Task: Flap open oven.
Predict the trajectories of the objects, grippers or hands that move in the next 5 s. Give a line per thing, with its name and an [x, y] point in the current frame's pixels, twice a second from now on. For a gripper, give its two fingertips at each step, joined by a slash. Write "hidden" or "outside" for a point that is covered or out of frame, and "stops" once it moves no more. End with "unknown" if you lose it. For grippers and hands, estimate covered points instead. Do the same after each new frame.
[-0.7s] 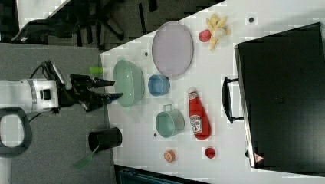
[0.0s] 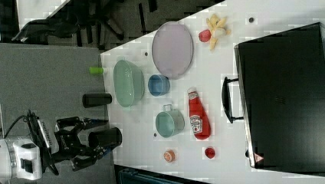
oven door with black handle: [240, 99] [240, 99] [240, 99] [240, 99] [240, 99] [240, 99] [240, 99] [237, 99] [234, 98] [232, 98] [230, 98]
black two-finger gripper: [108, 121]/[112, 149] [133, 118]/[137, 137] [158, 114]/[162, 125] [182, 111]/[187, 114] [205, 110]/[211, 110] [227, 108]/[234, 106] [232, 106]/[239, 104] [229, 104]/[234, 102] [224, 103]/[228, 102] [221, 103]/[225, 102] [219, 103]/[222, 102]

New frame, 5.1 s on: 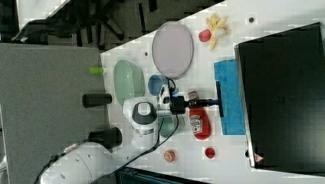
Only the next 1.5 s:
black two-finger gripper: [218, 103]/[221, 102] [192, 94]/[195, 96] [165, 92]/[168, 95] [138, 109]/[140, 114]

